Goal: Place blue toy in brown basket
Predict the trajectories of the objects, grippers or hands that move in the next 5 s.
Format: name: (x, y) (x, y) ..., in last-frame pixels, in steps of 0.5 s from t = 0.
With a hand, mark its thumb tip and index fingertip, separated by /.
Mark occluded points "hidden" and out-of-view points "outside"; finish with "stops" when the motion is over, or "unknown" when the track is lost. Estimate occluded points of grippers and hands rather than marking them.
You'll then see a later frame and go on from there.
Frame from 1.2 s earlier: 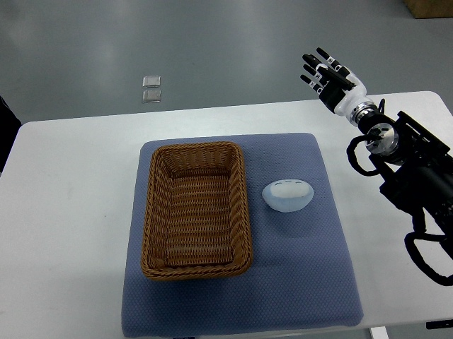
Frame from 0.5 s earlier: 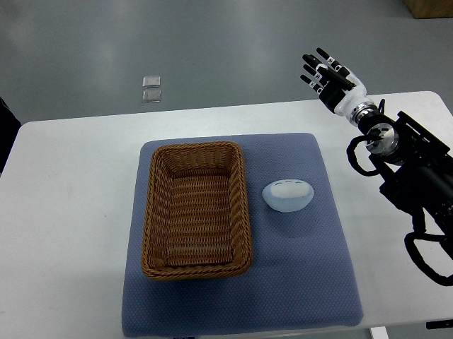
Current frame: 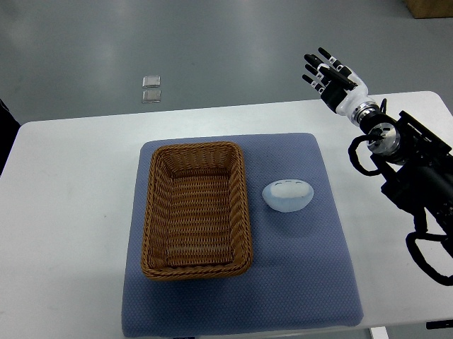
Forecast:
light blue plush toy: (287, 196) (287, 196) (287, 196) (287, 196) (287, 196) (287, 196) (287, 196) (289, 198) (294, 194) (261, 156) (220, 145)
black and white robot hand: (306, 57)/(320, 49) (310, 53)/(326, 42) (306, 60)/(319, 35) (297, 105)/(291, 63) (312, 161)/(281, 122) (311, 190)/(277, 157) (302, 206)/(269, 174) (295, 213)/(265, 186) (290, 197)/(275, 182) (255, 157)/(242, 142) (214, 146)/(201, 130)

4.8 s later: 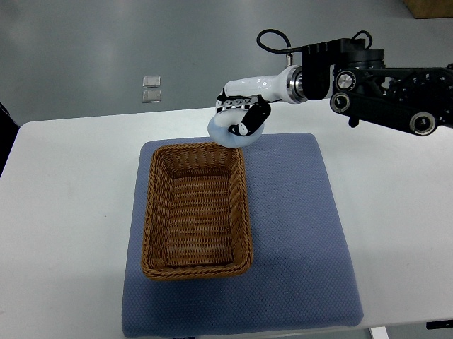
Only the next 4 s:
light blue plush toy: (236, 129) (196, 168) (186, 185) (180, 198) stops
black and white robot hand: (230, 129)/(217, 114) (191, 171)/(178, 154) (187, 190)/(167, 165) (187, 175)/(165, 135) (196, 101)/(192, 59) (277, 36)/(287, 26) (326, 23)/(336, 31) (328, 50)/(339, 60) (325, 52)/(336, 62)

